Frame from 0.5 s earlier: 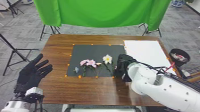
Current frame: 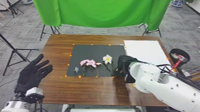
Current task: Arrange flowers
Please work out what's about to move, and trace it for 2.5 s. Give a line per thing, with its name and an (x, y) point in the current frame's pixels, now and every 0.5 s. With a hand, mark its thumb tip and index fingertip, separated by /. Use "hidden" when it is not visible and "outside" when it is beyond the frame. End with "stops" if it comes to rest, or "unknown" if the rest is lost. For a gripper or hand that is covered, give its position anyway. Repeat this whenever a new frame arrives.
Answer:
left hand: (28, 66)/(42, 55) (29, 66)/(42, 56) (28, 67)/(42, 57) (26, 67)/(38, 58) (19, 65)/(30, 57) (15, 62)/(25, 54)
right hand: (119, 69)/(118, 74) (119, 66)/(117, 71) (121, 58)/(116, 63) (129, 49)/(121, 52) (147, 37)/(136, 39) (157, 26)/(145, 28)

